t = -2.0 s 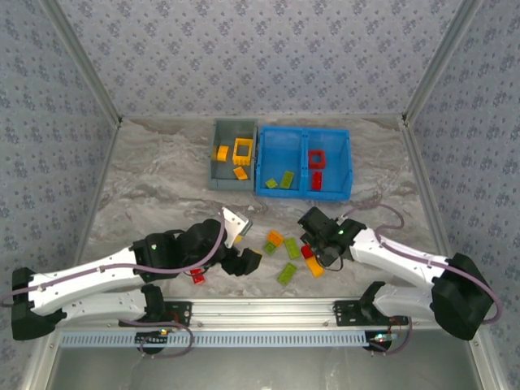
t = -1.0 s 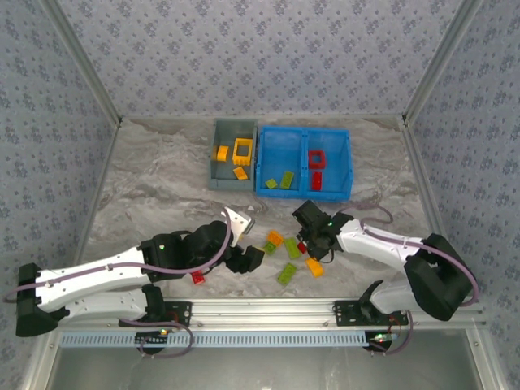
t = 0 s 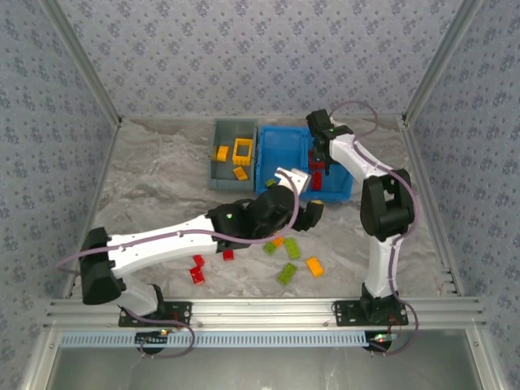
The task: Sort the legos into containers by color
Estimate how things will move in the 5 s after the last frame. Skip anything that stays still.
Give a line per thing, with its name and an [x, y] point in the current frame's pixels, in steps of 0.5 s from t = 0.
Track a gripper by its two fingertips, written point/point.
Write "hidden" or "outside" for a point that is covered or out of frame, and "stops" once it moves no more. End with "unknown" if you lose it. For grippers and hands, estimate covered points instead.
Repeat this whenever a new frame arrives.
robot's left gripper: [292, 192]/[317, 203] [297, 192]/[322, 203] [250, 204]/[276, 211] [196, 225]/[220, 226] [210, 231]/[233, 237] [217, 230]/[236, 239] [216, 232]/[226, 237] [211, 216]/[221, 220] [268, 165]/[278, 169] [276, 167]/[285, 170] [270, 167]/[287, 170]
robot's right gripper: [330, 155]/[336, 156] [325, 151]/[338, 153] [323, 124]/[342, 127] [281, 212]/[300, 206] [270, 227]/[289, 222] [268, 227]/[287, 222] [265, 229]/[283, 223] [267, 224]/[286, 219] [290, 196]/[312, 193] [303, 190]/[326, 189] [305, 196]/[329, 194]

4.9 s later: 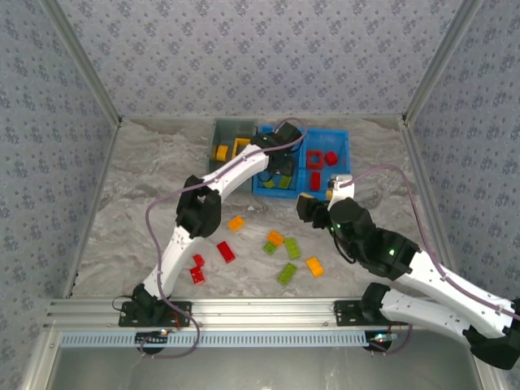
orange lego brick: [236, 223] [236, 223] [236, 223] [236, 223] hidden hidden [235, 204] [240, 245] hidden hidden [243, 255]
robot's left gripper: [269, 166]/[286, 169] [272, 147]/[296, 149] [218, 214]/[242, 215] [208, 234]/[233, 235] [222, 223]/[243, 232] [232, 222]/[240, 226] [221, 165]/[231, 166] [220, 179]/[235, 180] [232, 240]/[250, 252] [237, 249]/[248, 257] [236, 238]/[243, 243]
robot's right gripper: [303, 195]/[327, 193] [314, 201]/[337, 200] [301, 213]/[323, 211] [279, 232]/[300, 226] [273, 238]/[294, 229] [273, 234]/[293, 227] [266, 206]/[287, 198] [264, 197]/[286, 190] [283, 211]/[304, 205] [295, 227]/[314, 221] [291, 229]/[310, 223]

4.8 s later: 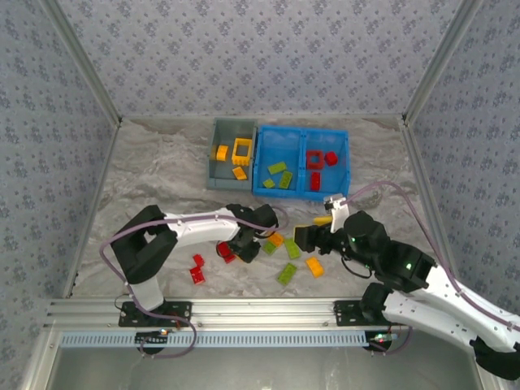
orange lego brick: [243, 255] hidden [235, 161] [238, 166] [245, 169] stops
robot's left gripper: [240, 250]/[247, 255] [221, 179]/[230, 180] [229, 156]/[237, 156] [235, 163]/[242, 162] [234, 170]/[245, 167] [223, 155]/[239, 151] [218, 212]/[237, 217] [152, 240]/[170, 237] [152, 244]/[171, 239] [176, 236]/[198, 234] [256, 212]/[279, 217]
robot's right gripper: [294, 228]/[313, 222] [267, 225]/[287, 217] [245, 216]/[267, 207] [247, 215]/[270, 206] [247, 215]/[270, 206] [274, 219]/[297, 214] [273, 246]/[295, 238] [217, 259]/[236, 246] [220, 255]/[229, 249] [234, 236]/[242, 232] [315, 179]/[324, 181]

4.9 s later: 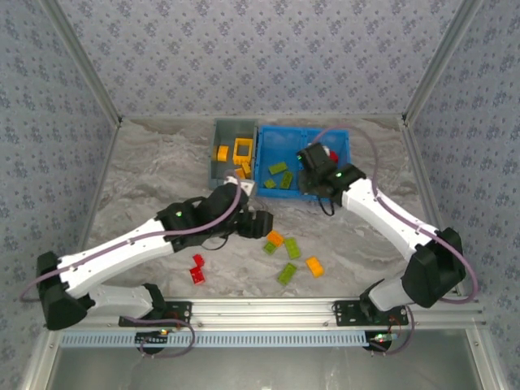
orange lego brick: [314, 266] [314, 266] [314, 266] [314, 266] [314, 266] [314, 266] [314, 266] [315, 266] [315, 266] [314, 263] [303, 223]
robot's left gripper: [245, 215]/[268, 220] [271, 212]/[294, 219] [270, 211]/[293, 218] [262, 211]/[285, 217] [273, 227]/[295, 234] [303, 256]/[323, 255] [309, 268]/[327, 263] [307, 276]/[321, 269] [311, 271]/[320, 266] [311, 271]/[317, 268] [307, 238]/[313, 235]
robot's right gripper: [304, 182]/[313, 182] [323, 177]/[331, 179] [316, 177]/[329, 180] [318, 157]/[332, 160] [321, 192]/[339, 191] [351, 202]/[373, 199] [352, 203]/[373, 201] [353, 204]/[374, 202] [351, 206]/[372, 204] [350, 208]/[372, 206] [347, 208]/[367, 203]

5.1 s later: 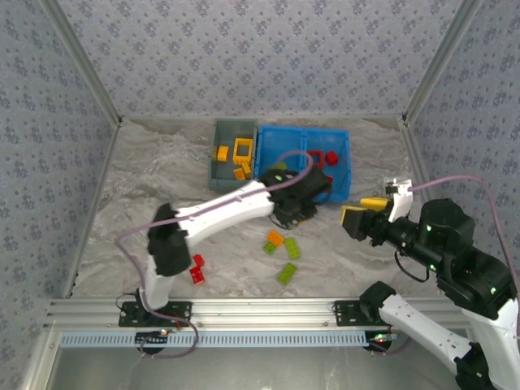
orange lego brick: [301, 214] hidden [227, 165] [225, 166] stops
small red lego brick: [198, 260] [198, 260] [198, 260] hidden hidden hidden hidden hidden hidden [331, 188] hidden
robot's left gripper: [295, 218]/[302, 215] [223, 174]/[229, 172] [225, 164]/[231, 163] [225, 169]/[238, 166] [182, 159]/[206, 151] [129, 215]/[156, 204] [129, 230]/[156, 218] [166, 224]/[187, 215] [237, 221]/[260, 224] [250, 220]/[275, 226] [254, 226]/[279, 230]
robot's right gripper: [341, 208]/[360, 202] [266, 221]/[284, 210] [246, 214]/[265, 205] [242, 213]/[261, 206] [219, 229]/[236, 218] [187, 258]/[203, 248] [194, 261]/[204, 255] [220, 241]/[226, 238] [319, 187]/[326, 188] [326, 179]/[339, 180] [319, 162]/[338, 163]

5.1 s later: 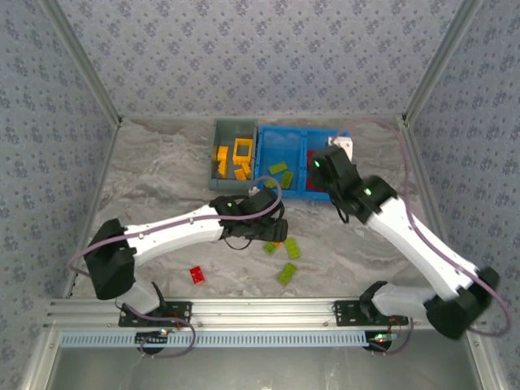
small green lego brick: [269, 248] hidden hidden hidden hidden hidden [278, 175] stops
robot's left gripper: [254, 228]/[280, 231] [264, 242]/[284, 247] [261, 247]/[275, 256] [262, 243]/[270, 248] [268, 177]/[277, 179] [273, 172]/[282, 174] [268, 172]/[284, 175] [203, 164]/[226, 160] [132, 244]/[150, 235] [127, 263]/[144, 252] [132, 262]/[149, 251]
robot's right gripper: [319, 168]/[340, 170] [322, 218]/[342, 216] [319, 218]/[338, 215] [317, 214]/[336, 211] [301, 202]/[320, 199] [300, 196]/[319, 195] [299, 197]/[319, 196] [251, 239]/[271, 228] [187, 276]/[206, 259] [193, 282]/[209, 269] [202, 273]/[210, 267]

